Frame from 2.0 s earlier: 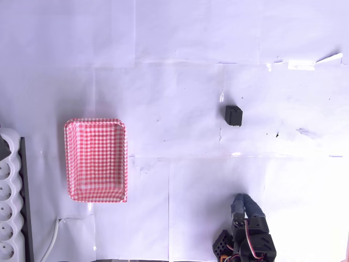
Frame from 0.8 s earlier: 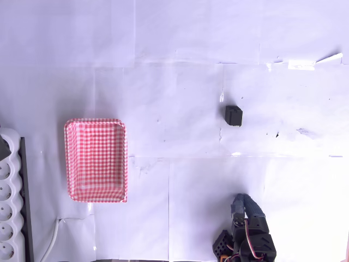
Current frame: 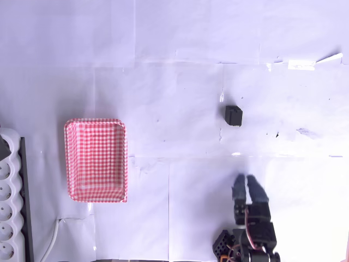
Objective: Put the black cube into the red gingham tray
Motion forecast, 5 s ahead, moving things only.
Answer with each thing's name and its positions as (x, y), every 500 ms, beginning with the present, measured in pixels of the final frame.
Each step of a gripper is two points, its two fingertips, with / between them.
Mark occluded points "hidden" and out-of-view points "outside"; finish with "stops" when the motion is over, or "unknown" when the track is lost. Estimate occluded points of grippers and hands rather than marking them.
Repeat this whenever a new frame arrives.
black cube: (233, 116) (233, 116) (233, 116) (233, 116) (233, 116) (233, 116) (234, 116) (235, 115) (237, 114) (233, 118) (207, 145)
robot gripper: (242, 175)/(250, 175) (214, 160)/(252, 157) (212, 153)/(251, 148) (210, 145)/(249, 139) (209, 137)/(249, 130) (208, 130)/(251, 122) (208, 124)/(252, 114) (213, 117)/(251, 110) (218, 110)/(250, 106) (217, 110)/(245, 108) (194, 140)/(219, 135)

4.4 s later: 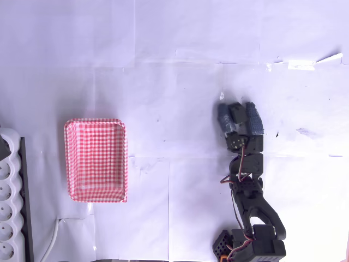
black cube: (238, 113) (212, 139) (186, 166) (154, 187) (102, 185) (90, 166) (92, 159) stops
robot gripper: (222, 104)/(250, 103) (199, 134)/(224, 130) (176, 164)/(198, 157) (146, 189)/(165, 178) (95, 188)/(112, 175) (80, 171)/(97, 156) (84, 177)/(106, 154) (150, 177)/(165, 164) (215, 176)/(224, 173) (241, 180)/(247, 181) (241, 187)/(247, 187)

